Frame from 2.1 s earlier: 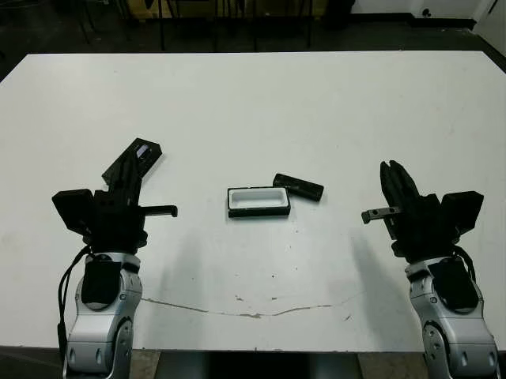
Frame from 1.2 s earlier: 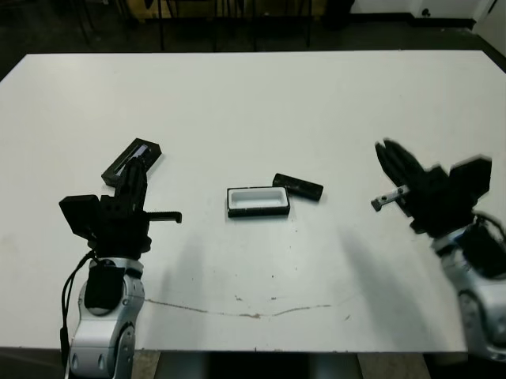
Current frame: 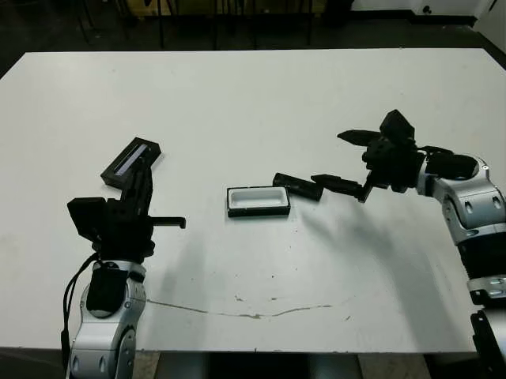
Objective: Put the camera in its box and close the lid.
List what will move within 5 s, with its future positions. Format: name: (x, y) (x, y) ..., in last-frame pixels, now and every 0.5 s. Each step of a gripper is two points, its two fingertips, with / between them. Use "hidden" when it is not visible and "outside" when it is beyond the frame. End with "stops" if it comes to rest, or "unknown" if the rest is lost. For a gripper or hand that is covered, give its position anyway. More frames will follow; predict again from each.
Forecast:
small black camera: (299, 187) (299, 187) (299, 187) (299, 187) (299, 187) (305, 187) (317, 158) (306, 153) (277, 178) (263, 190) (260, 194)
left gripper: (141, 160)/(148, 160) (142, 162)/(149, 162) (143, 163)/(151, 163) (145, 165)/(151, 166) (146, 169)/(152, 169) (146, 170)/(153, 170) (147, 170)/(154, 170) (148, 170)/(155, 170) (150, 170)/(157, 170) stops
right gripper: (311, 177)/(337, 136) (305, 185)/(329, 141) (300, 194)/(320, 152) (298, 200)/(317, 162) (300, 199)/(313, 173) (307, 198)/(314, 179) (321, 170)/(327, 153) (312, 165)/(315, 148) (286, 186)/(285, 168) (274, 197)/(271, 178) (271, 200)/(269, 181)

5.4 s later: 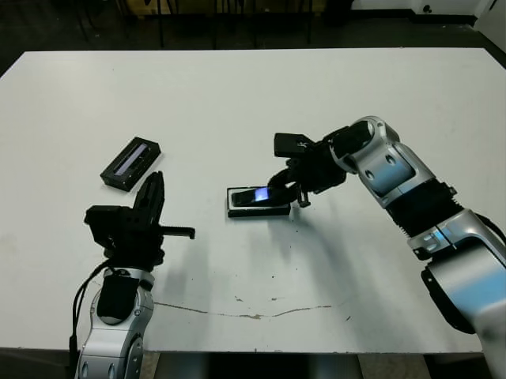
left gripper: (154, 171)/(161, 171) (155, 174)/(161, 173) (155, 174)/(161, 174) (155, 174)/(162, 174) (144, 161)/(151, 161) (92, 92)/(106, 97) (85, 115)/(116, 122) (79, 138)/(126, 147) (71, 139)/(124, 149) (64, 129)/(122, 136) (80, 135)/(136, 144)
right gripper: (269, 202)/(267, 184) (265, 202)/(264, 185) (267, 203)/(266, 182) (280, 200)/(281, 162) (294, 181)/(311, 135) (357, 163)/(388, 144) (365, 163)/(386, 151) (374, 163)/(383, 157) (373, 168)/(380, 165) (372, 174)/(378, 170) (369, 176)/(376, 172)

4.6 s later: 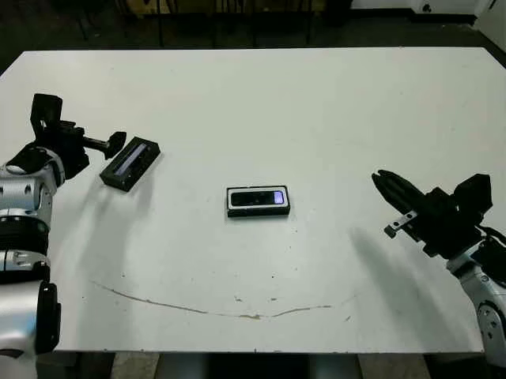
black box lid: (131, 163) (131, 163) (131, 163) (131, 163) (131, 163) (135, 166) (155, 177) (167, 161) (202, 157) (224, 169) (226, 180)
left gripper: (63, 126)/(123, 133) (85, 137)/(140, 147) (96, 148)/(145, 162) (107, 151)/(152, 166) (112, 154)/(154, 170) (120, 158)/(156, 173) (145, 167)/(166, 189) (158, 152)/(176, 177) (195, 146)/(208, 174) (218, 157)/(227, 185) (220, 168)/(229, 195)

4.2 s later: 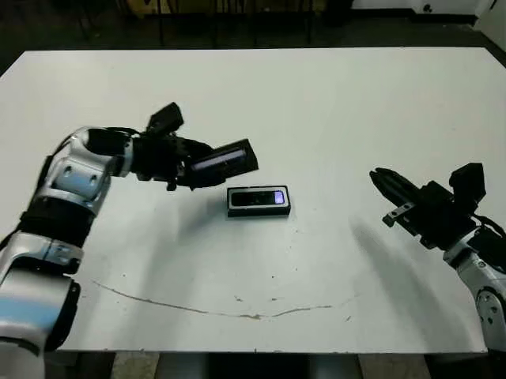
small black camera: (258, 198) (258, 198) (258, 198) (258, 198) (259, 198) (261, 198) (261, 198) (263, 199) (267, 199) stops
black box lid: (222, 163) (225, 173) (227, 184) (230, 193) (235, 193) (239, 194) (241, 194) (247, 195) (253, 196) stops
left gripper: (216, 151)/(226, 179) (219, 161)/(228, 189) (221, 172)/(229, 200) (225, 180)/(232, 208) (229, 181)/(236, 209) (233, 181)/(241, 210) (235, 182)/(242, 210) (241, 182)/(246, 211) (247, 182)/(250, 213) stops

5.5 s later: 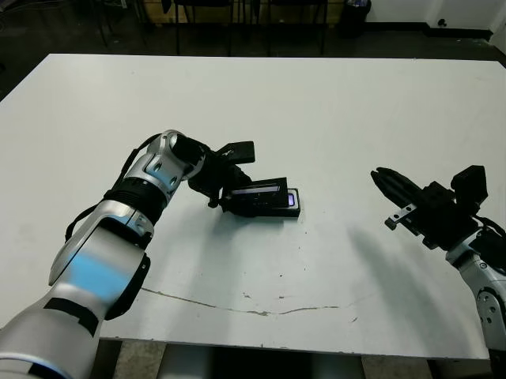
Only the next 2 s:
black box lid: (258, 195) (266, 201) (261, 200) stops
left gripper: (252, 181)/(255, 214) (296, 185)/(293, 230) (322, 193)/(318, 244) (301, 180)/(302, 232) (219, 138)/(243, 167)
right gripper: (371, 172)/(377, 167) (372, 174)/(378, 170) (374, 174)/(380, 170) (384, 168)/(390, 163) (377, 176)/(383, 173)

